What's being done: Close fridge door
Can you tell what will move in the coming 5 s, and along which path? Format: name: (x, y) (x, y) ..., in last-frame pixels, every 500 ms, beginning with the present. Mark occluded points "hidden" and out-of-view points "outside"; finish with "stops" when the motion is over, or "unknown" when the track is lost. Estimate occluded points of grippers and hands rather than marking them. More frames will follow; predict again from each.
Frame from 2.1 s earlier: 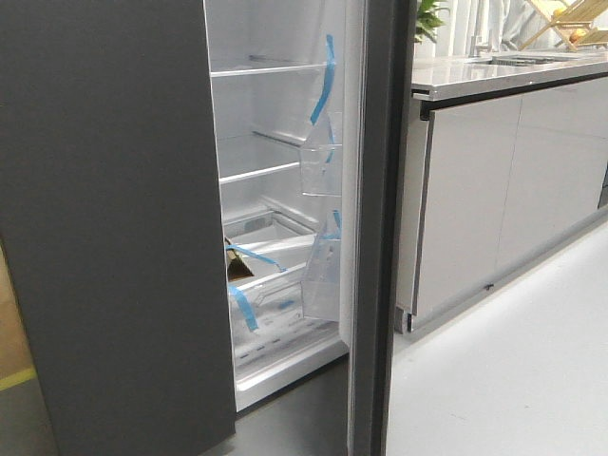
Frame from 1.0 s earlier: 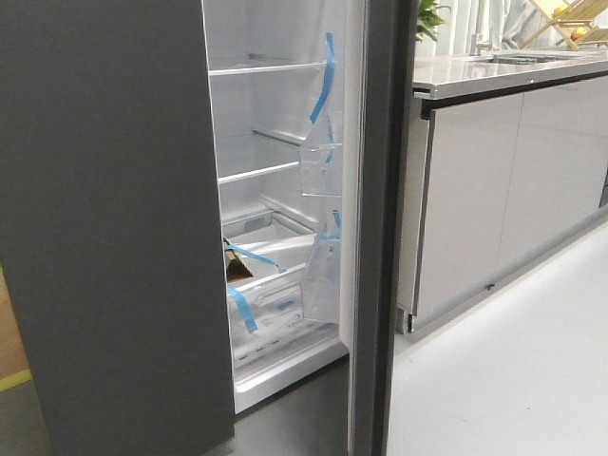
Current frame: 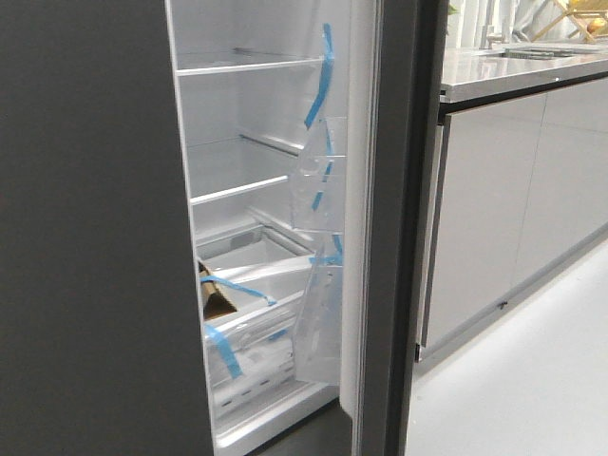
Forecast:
dark gray fridge door: (383, 224) (368, 228) (379, 228) (399, 228) (424, 228) (440, 228) (447, 228) (451, 228) stops

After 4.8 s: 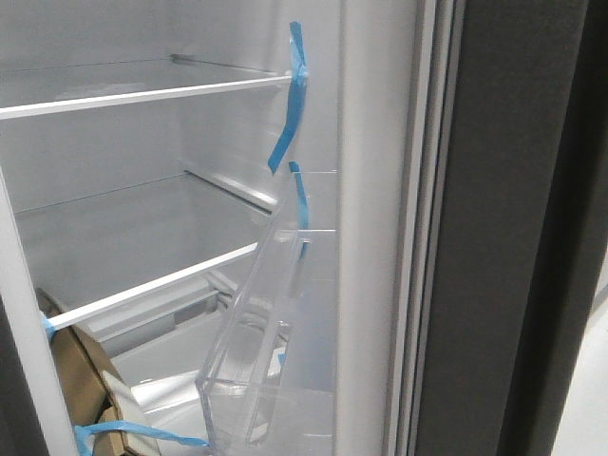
dark gray fridge door: (454, 228) (454, 228) (454, 228) (454, 228) (414, 228) (355, 227) (290, 227) (235, 226) (224, 226) (220, 226) (219, 226)

